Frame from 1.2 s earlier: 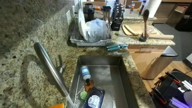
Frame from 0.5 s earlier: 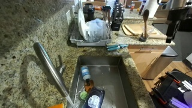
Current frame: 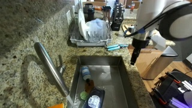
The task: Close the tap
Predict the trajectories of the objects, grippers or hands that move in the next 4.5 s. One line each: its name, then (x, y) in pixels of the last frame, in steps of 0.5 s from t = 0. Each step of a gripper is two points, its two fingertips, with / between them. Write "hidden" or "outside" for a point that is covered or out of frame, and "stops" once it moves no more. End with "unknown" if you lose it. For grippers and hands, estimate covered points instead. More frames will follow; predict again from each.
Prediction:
black robot gripper: (132, 65)/(133, 62) (120, 63)/(120, 60) (105, 65)/(105, 62) (87, 68)/(86, 66) (76, 67)/(74, 65) (72, 63)/(70, 60) (67, 59)/(66, 56) (62, 57)/(60, 54) (56, 56)/(55, 53) (52, 54)/(50, 52)

